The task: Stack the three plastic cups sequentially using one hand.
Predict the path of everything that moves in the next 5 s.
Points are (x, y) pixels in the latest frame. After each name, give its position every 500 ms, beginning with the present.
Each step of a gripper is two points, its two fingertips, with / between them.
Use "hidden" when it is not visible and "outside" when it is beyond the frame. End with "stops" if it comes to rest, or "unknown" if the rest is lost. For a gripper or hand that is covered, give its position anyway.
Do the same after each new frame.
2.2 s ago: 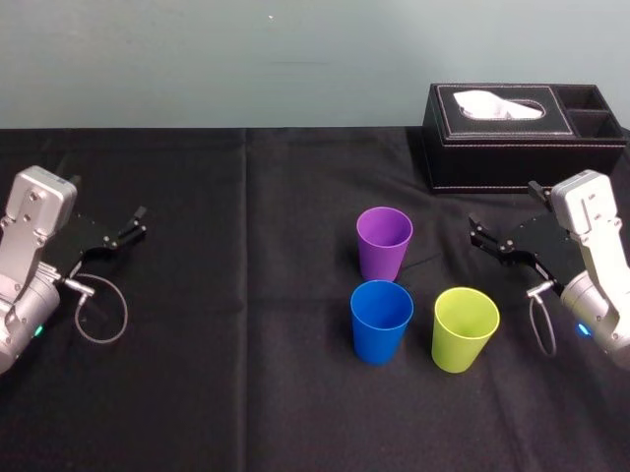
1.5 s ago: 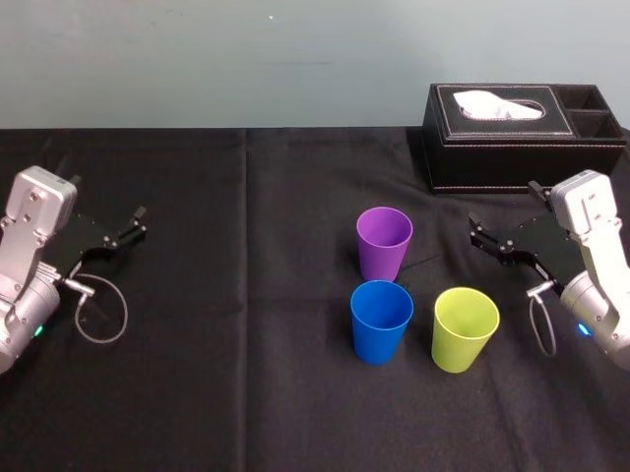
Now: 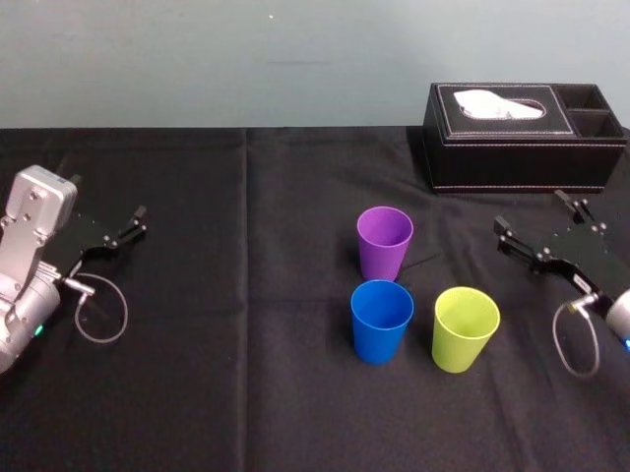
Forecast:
lime green plastic cup: (464, 328) (464, 328) (464, 328) (464, 328) (464, 328) (464, 328) (464, 328) (464, 328) (465, 327) (466, 326) (458, 279)
robot's right gripper: (498, 217)/(552, 195) (511, 260)/(558, 232) (515, 326)/(553, 283) (506, 369)/(539, 322) (476, 371)/(508, 326) (456, 354)/(488, 311) (437, 338)/(472, 296) (435, 335)/(466, 296) (438, 331)/(464, 299) (439, 330)/(465, 299) (463, 291)/(494, 262)

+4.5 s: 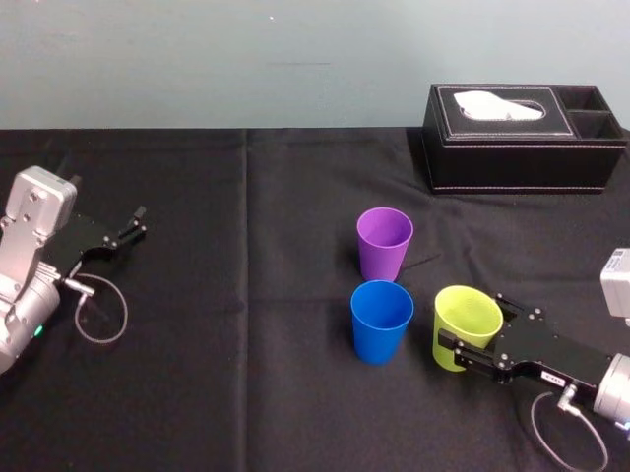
lime green plastic cup: (466, 326) (458, 279) (450, 232) (432, 202) (402, 200) (389, 203) (386, 215) (386, 226) (384, 237) stops
robot's right gripper: (439, 330)/(465, 299) (463, 291)/(494, 262) (443, 229)/(475, 199) (400, 196)/(432, 167) (374, 199)/(404, 172) (362, 203)/(391, 176) (361, 220)/(390, 194) (359, 221)/(393, 190) (357, 223)/(397, 187) (377, 235)/(415, 194) (423, 311)/(452, 263)

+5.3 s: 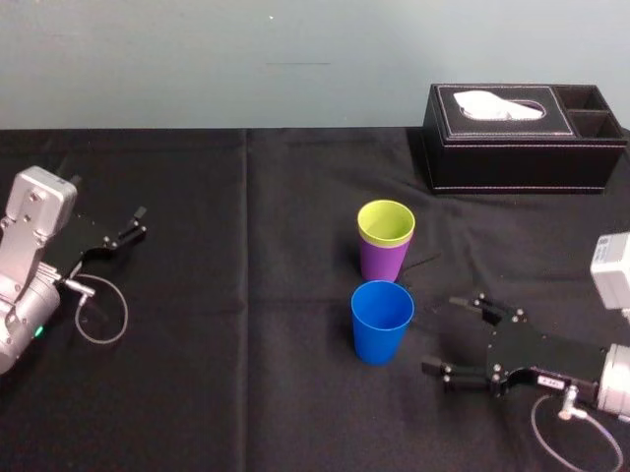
blue plastic cup: (380, 322) (380, 322) (380, 322) (378, 321) (372, 319) (370, 321) (369, 322) (387, 307) (416, 260) (419, 205) (404, 188)
robot's right gripper: (420, 357)/(446, 305) (397, 369)/(423, 317) (389, 357)/(415, 308) (364, 347)/(390, 297) (349, 343)/(375, 293) (351, 337)/(372, 297) (352, 335)/(371, 299) (364, 327)/(385, 291) (401, 269)/(425, 236) (398, 211)/(426, 179) (382, 192)/(410, 164)

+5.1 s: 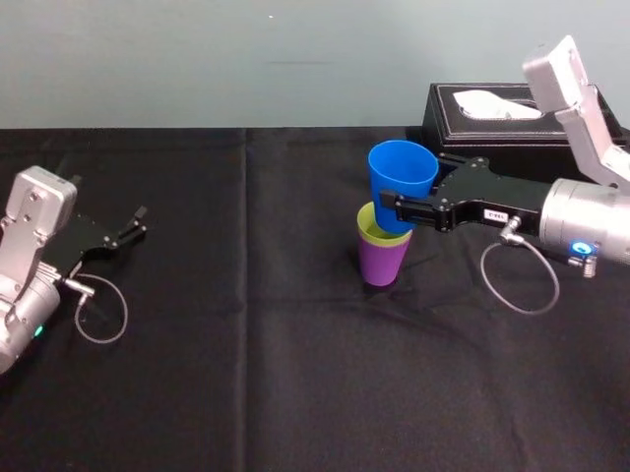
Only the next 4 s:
blue plastic cup: (401, 186) (394, 191) (392, 204) (392, 208) (390, 213) (388, 222) (385, 231) stops
robot's right gripper: (379, 191)/(406, 164) (374, 195)/(400, 170) (373, 212)/(398, 188) (373, 214)/(398, 190) (370, 216)/(403, 185) (369, 217)/(404, 184) (405, 205)/(445, 172) (455, 214)/(500, 187) (476, 236)/(522, 214)

